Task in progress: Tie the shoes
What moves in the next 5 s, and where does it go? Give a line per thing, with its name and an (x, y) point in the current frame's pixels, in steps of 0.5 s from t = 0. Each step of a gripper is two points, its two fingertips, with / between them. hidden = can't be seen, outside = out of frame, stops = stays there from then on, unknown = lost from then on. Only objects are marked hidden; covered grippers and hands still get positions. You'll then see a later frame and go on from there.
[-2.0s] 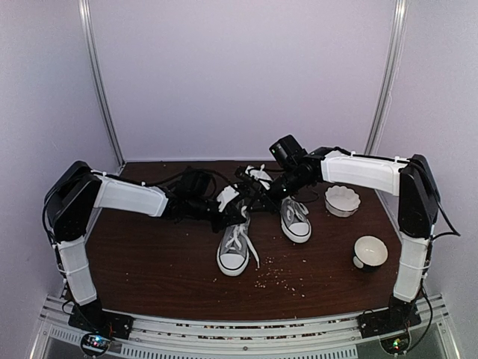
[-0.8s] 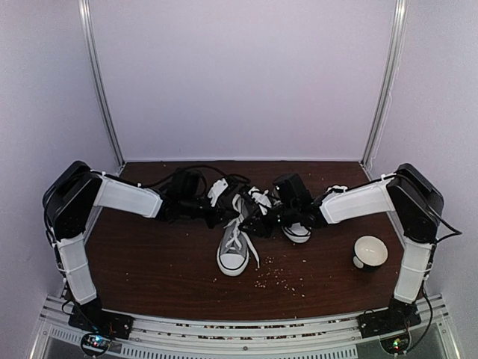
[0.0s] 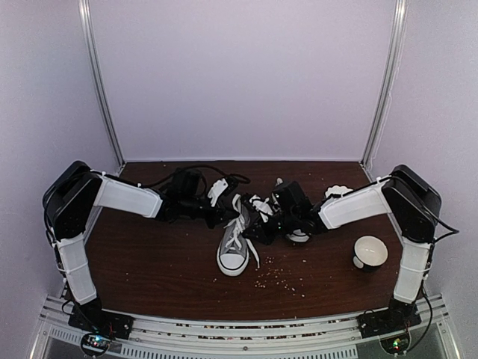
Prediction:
robot's left gripper: (238, 215)/(238, 215) (236, 214)/(236, 214) (231, 219)/(234, 224) (235, 209)/(239, 217) (226, 219)/(229, 227) (224, 228)/(224, 228) (215, 229)/(217, 234) (233, 212)/(235, 220) (234, 222)/(234, 222) (219, 230)/(219, 230) (225, 223)/(228, 233)
robot's right gripper: (243, 235)/(245, 232) (246, 239)/(246, 239) (251, 244)/(251, 244) (253, 240)/(253, 239) (253, 239)/(253, 239) (253, 239)/(253, 239) (253, 240)/(253, 240) stops

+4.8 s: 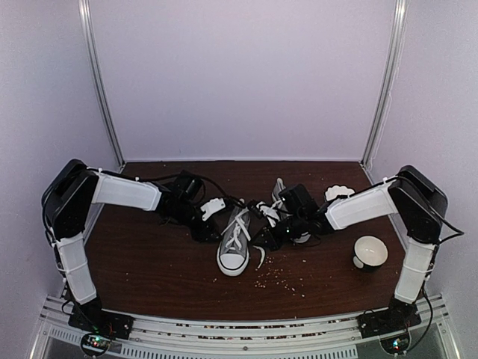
robot's left gripper: (218, 230)/(222, 239) (238, 201)/(243, 210) (239, 211)/(243, 215) (238, 218)/(242, 221) (239, 220)/(239, 220) (242, 209)/(242, 209) (241, 212)/(241, 212) (242, 211)/(242, 211) (242, 211)/(242, 211) (237, 213)/(239, 222) (240, 210)/(241, 213)
robot's right gripper: (251, 242)/(251, 242) (252, 243)/(252, 243) (253, 239)/(253, 239) (253, 239)/(253, 239) (252, 239)/(256, 236) (244, 211)/(247, 209) (242, 216)/(245, 214) (242, 218)/(245, 216) (244, 214)/(244, 214) stops

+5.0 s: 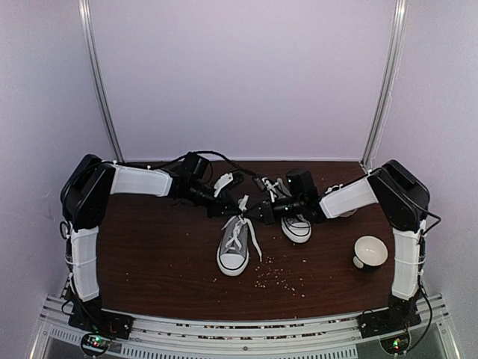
robot's right gripper: (244, 214)/(244, 214) (244, 217)/(246, 216) (252, 200)/(255, 199) (245, 212)/(247, 212) (242, 212)/(242, 212) (240, 212)/(241, 212) (241, 212)/(241, 212) (248, 211)/(248, 211) (247, 210)/(249, 210) (252, 207)/(254, 206) (246, 214)/(248, 213)

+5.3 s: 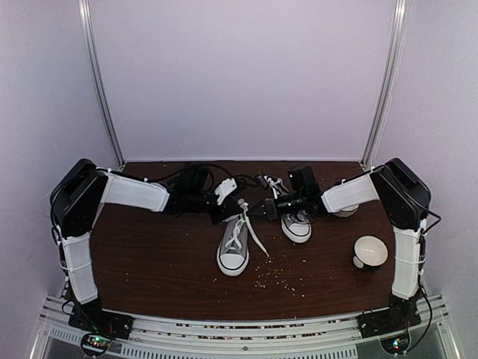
robot's left gripper: (242, 211)/(242, 211) (240, 208)/(243, 216) (244, 212)/(245, 219) (246, 217)/(246, 217) (245, 217)/(245, 217) (245, 216)/(245, 216) (244, 216)/(244, 216) (243, 214)/(243, 214) (239, 208)/(242, 217) (244, 210)/(245, 222) (248, 203)/(249, 213)

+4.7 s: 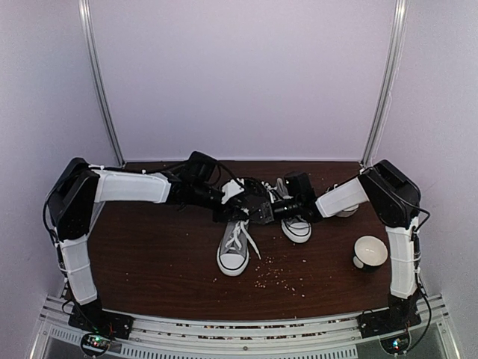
robot's left gripper: (248, 206)/(248, 218) (248, 205)/(248, 210) (247, 208)/(247, 211) (235, 214)/(235, 214) (229, 221)/(229, 221) (221, 220)/(221, 220) (214, 223)/(214, 223) (214, 225)/(214, 225) stops
robot's right gripper: (244, 220)/(244, 220) (244, 220)/(244, 220) (244, 220)/(244, 220) (247, 216)/(247, 216) (253, 221)/(253, 221) (257, 226)/(257, 226) (258, 228)/(258, 228) (254, 227)/(255, 227) (252, 208)/(258, 206) (236, 205)/(242, 204) (235, 210)/(242, 209)

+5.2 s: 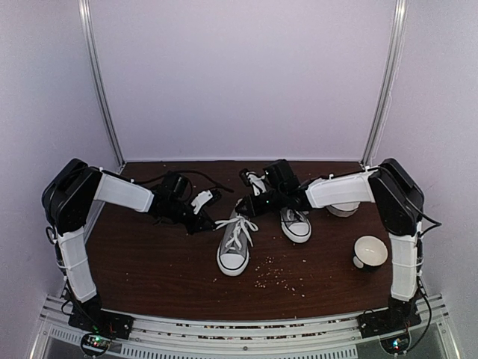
robot's left gripper: (216, 227)/(216, 227) (216, 227)/(216, 227) (216, 217)/(219, 226) (239, 209)/(241, 216) (242, 218)/(243, 223) (241, 218)/(243, 223) (241, 219)/(243, 224) (241, 219)/(243, 224) (241, 219)/(243, 224) (241, 219)/(243, 224) (236, 206)/(238, 218)
robot's right gripper: (237, 210)/(238, 209) (230, 208)/(231, 208) (232, 200)/(232, 200) (242, 208)/(242, 208) (250, 210)/(250, 210) (258, 221)/(258, 221) (266, 230)/(266, 230) (263, 220)/(269, 221) (244, 207)/(248, 206) (243, 210)/(244, 210) (243, 211)/(243, 211)

